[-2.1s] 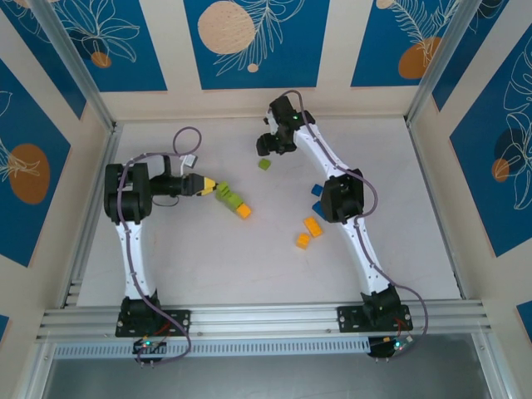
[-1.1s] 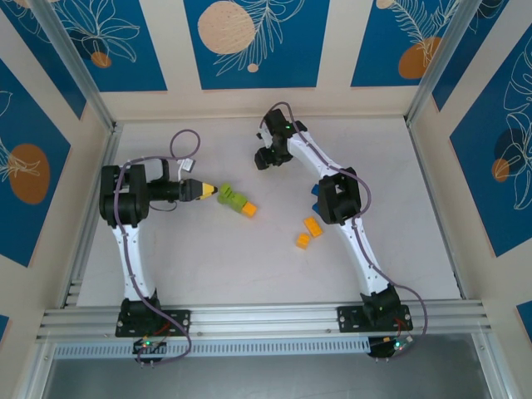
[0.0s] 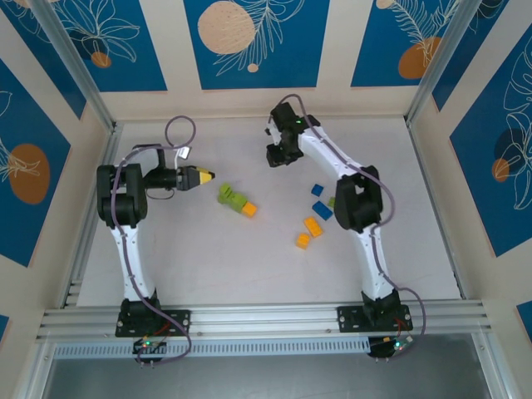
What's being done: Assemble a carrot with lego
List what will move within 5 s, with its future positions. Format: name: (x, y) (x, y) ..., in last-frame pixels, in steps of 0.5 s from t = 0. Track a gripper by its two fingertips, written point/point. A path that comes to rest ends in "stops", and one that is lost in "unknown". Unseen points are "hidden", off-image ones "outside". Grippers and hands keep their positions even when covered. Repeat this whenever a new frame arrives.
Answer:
robot's left gripper: (215, 176)/(211, 177) (211, 144)/(208, 148) (208, 119)/(223, 127) (184, 143)/(209, 152) (178, 161)/(204, 168) (181, 171)/(206, 175) (179, 200)/(207, 202) (190, 221)/(217, 225) (196, 214)/(223, 218) (186, 199)/(215, 203) (169, 203)/(198, 202)
robot's right gripper: (273, 163)/(281, 160) (314, 210)/(323, 208) (334, 208)/(344, 209) (349, 204)/(358, 206) (351, 202)/(361, 204) (312, 186)/(328, 185) (260, 190)/(274, 186) (249, 190)/(263, 185) (249, 202)/(262, 197) (247, 204)/(261, 198) (227, 208)/(241, 198)

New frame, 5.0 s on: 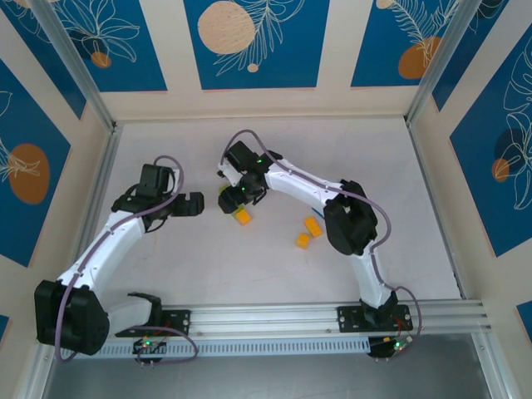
green and orange lego carrot: (234, 204) (234, 203) (233, 201) (236, 196) (242, 190) stops
robot's left gripper: (169, 203)/(198, 202) (170, 203)/(199, 202) (171, 203)/(199, 202) (171, 202)/(200, 201) (172, 201)/(200, 200) (173, 198)/(200, 197) (174, 201)/(201, 198) (197, 203)/(225, 210) stops
robot's right gripper: (227, 208)/(242, 198) (230, 211)/(242, 202) (233, 207)/(241, 202) (237, 199)/(245, 197) (243, 193)/(253, 195) (250, 193)/(265, 192) (290, 236)/(307, 231) (309, 224)/(326, 222) (308, 228)/(323, 225) (307, 226)/(318, 224) (306, 222)/(316, 219)

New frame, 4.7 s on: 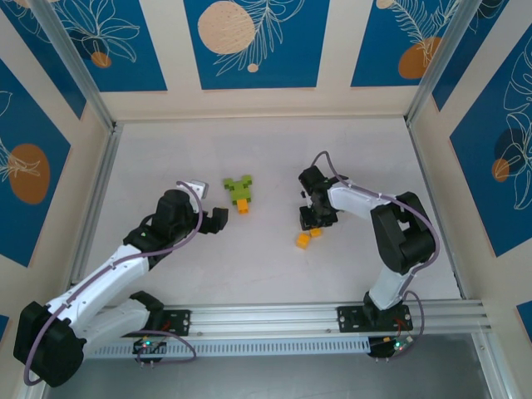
long orange lego brick: (313, 227) (303, 229) (304, 231) (305, 234) (306, 236) (305, 237) (304, 237) (296, 236) (289, 236) (281, 235) (280, 234)
square orange lego block: (303, 241) (303, 241) (303, 241) (303, 241) (303, 241) (303, 241) (302, 241) (295, 240) (287, 239) (280, 239) (279, 239)
robot's right gripper: (308, 226)/(318, 224) (296, 227)/(305, 223) (304, 228)/(311, 223) (303, 238)/(308, 232) (301, 238)/(306, 232) (301, 239)/(305, 233) (300, 242)/(304, 234) (298, 243)/(302, 236) (281, 235)/(287, 230) (277, 236)/(285, 232) (274, 229)/(290, 220)

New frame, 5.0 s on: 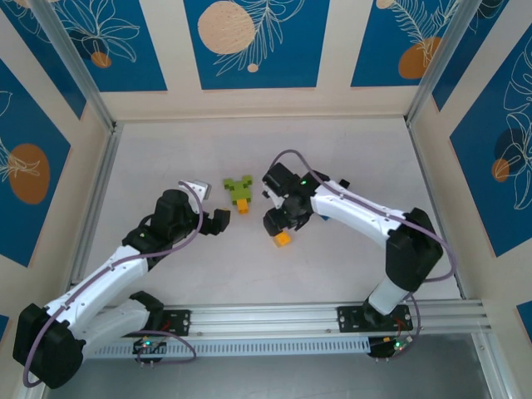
long blue lego brick: (322, 210) (322, 210) (322, 210) (322, 211) (321, 212) (321, 213) (300, 224) (283, 229) (283, 232) stops
robot's right gripper: (274, 228)/(290, 219) (316, 208)/(331, 202) (318, 213)/(332, 207) (318, 215)/(330, 210) (316, 212)/(325, 208) (316, 212)/(323, 209) (292, 226)/(299, 223) (279, 227)/(286, 224) (278, 231)/(285, 227) stops

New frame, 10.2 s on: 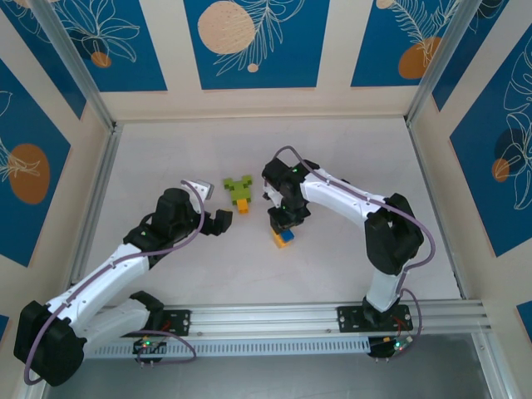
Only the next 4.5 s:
long orange lego brick: (282, 235) (281, 235) (281, 235) (281, 235) (278, 239) (275, 243) (272, 247) (269, 248) stops
square orange lego block: (281, 239) (281, 239) (280, 239) (280, 239) (278, 242) (275, 246) (272, 249) (269, 251) stops
long blue lego brick: (284, 233) (283, 234) (282, 234) (281, 234) (279, 236) (275, 240) (272, 244) (270, 244) stops
robot's right gripper: (280, 231)/(287, 228) (279, 233)/(286, 230) (278, 234)/(285, 231) (278, 233)/(284, 230) (278, 235)/(284, 231) (275, 236)/(281, 232) (270, 242)/(275, 237) (266, 247)/(273, 240) (265, 244)/(277, 233) (311, 200)/(325, 195)

